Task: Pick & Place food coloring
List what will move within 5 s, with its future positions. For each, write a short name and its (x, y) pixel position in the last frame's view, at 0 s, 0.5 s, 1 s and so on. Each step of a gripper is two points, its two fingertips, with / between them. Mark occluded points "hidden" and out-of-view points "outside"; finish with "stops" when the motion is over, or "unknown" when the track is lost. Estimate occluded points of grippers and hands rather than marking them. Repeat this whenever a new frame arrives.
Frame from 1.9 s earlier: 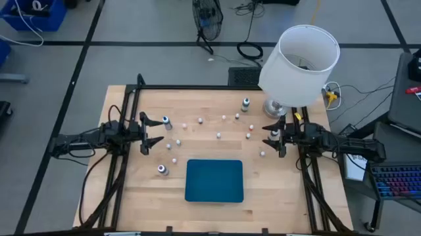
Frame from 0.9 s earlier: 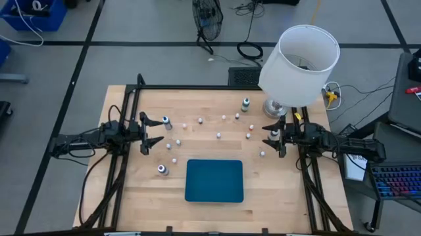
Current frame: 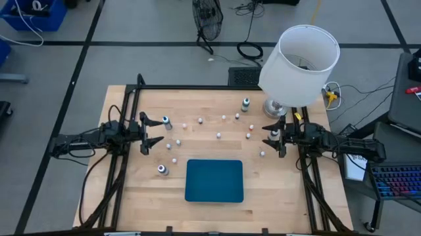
robot's right gripper: (261, 141)/(262, 130) (261, 141)/(262, 130) (261, 141)/(262, 130) (262, 140)/(261, 132) (262, 139)/(261, 132) (264, 137)/(263, 129) (272, 131)/(278, 123) (270, 136)/(277, 128) (272, 139)/(279, 130) (272, 137)/(277, 131) (266, 139)/(269, 134)

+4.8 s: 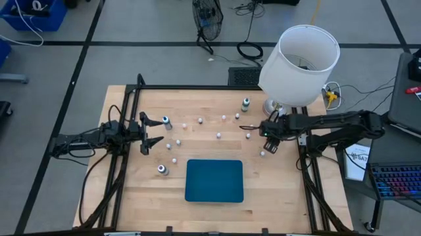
large food coloring bottle: hidden (244, 165) hidden hidden hidden hidden (234, 164) stops
small white-capped food coloring bottle: (262, 154) hidden hidden hidden hidden hidden hidden (251, 146) (245, 148) (240, 150) (237, 148)
robot's right gripper: (271, 137)/(274, 133) (256, 149)/(257, 143) (237, 175)/(236, 169) (235, 167)/(234, 161) (235, 168)/(235, 158) (244, 163)/(245, 151) (262, 149)/(266, 139) (262, 153)/(265, 144) (249, 150)/(255, 142) (240, 150)/(245, 142) (234, 151)/(239, 143)

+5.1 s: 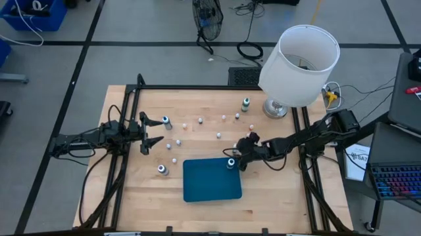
small white-capped food coloring bottle: (237, 147) hidden hidden hidden hidden (243, 148) (244, 149) (246, 151) (248, 154) (245, 162) (239, 166)
robot's left gripper: (164, 123)/(165, 137) (164, 123)/(165, 137) (164, 123)/(165, 137) (164, 123)/(165, 137) (164, 123)/(165, 137) (164, 123)/(165, 137) (164, 123)/(165, 137) (164, 123)/(165, 137) (164, 123)/(165, 137) (161, 116)/(162, 127) (184, 133)/(184, 147)
robot's right gripper: (232, 154)/(237, 145) (230, 158)/(233, 149) (234, 151)/(239, 143) (237, 150)/(243, 142) (241, 151)/(247, 143) (245, 152)/(250, 145) (248, 150)/(248, 149) (243, 154)/(244, 153) (249, 156)/(249, 154) (246, 163)/(246, 161) (240, 166)/(241, 164)

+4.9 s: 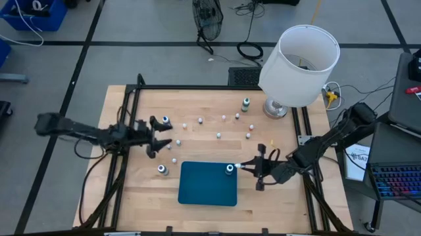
small white-capped food coloring bottle: (239, 166) (239, 167) (238, 168) (237, 168) hidden hidden hidden hidden hidden (193, 179) (193, 179)
robot's left gripper: (175, 129)/(175, 141) (227, 154)/(226, 170) (239, 157)/(237, 173) (242, 158)/(240, 174) (241, 164)/(240, 169) (216, 165)/(215, 168) (195, 174)/(195, 177) (193, 176)/(193, 182) (198, 174)/(197, 182) (195, 158)/(194, 167) (174, 137)/(174, 146)

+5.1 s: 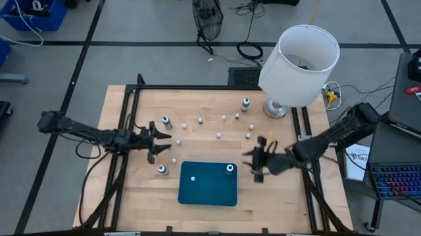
small red food coloring bottle: (251, 128) (251, 128) (251, 128) hidden hidden hidden hidden hidden hidden (242, 147) hidden
robot's right gripper: (241, 160)/(242, 154) (251, 132)/(252, 127) (252, 128)/(255, 122) (249, 128)/(252, 123) (250, 130)/(253, 125) (250, 129)/(252, 125) (250, 129)/(252, 125) (251, 126)/(252, 125) (249, 124)/(249, 122) (241, 148)/(241, 146) (223, 186)/(223, 184)

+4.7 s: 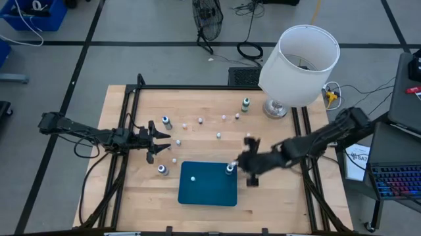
small red food coloring bottle: (234, 164) hidden hidden hidden hidden hidden (226, 194) stops
robot's right gripper: (234, 164)/(234, 162) (222, 195)/(222, 193) (230, 194)/(229, 192) (227, 192)/(226, 190) (226, 194)/(225, 190) (227, 196)/(226, 191) (241, 163)/(241, 156) (247, 139)/(250, 130) stops

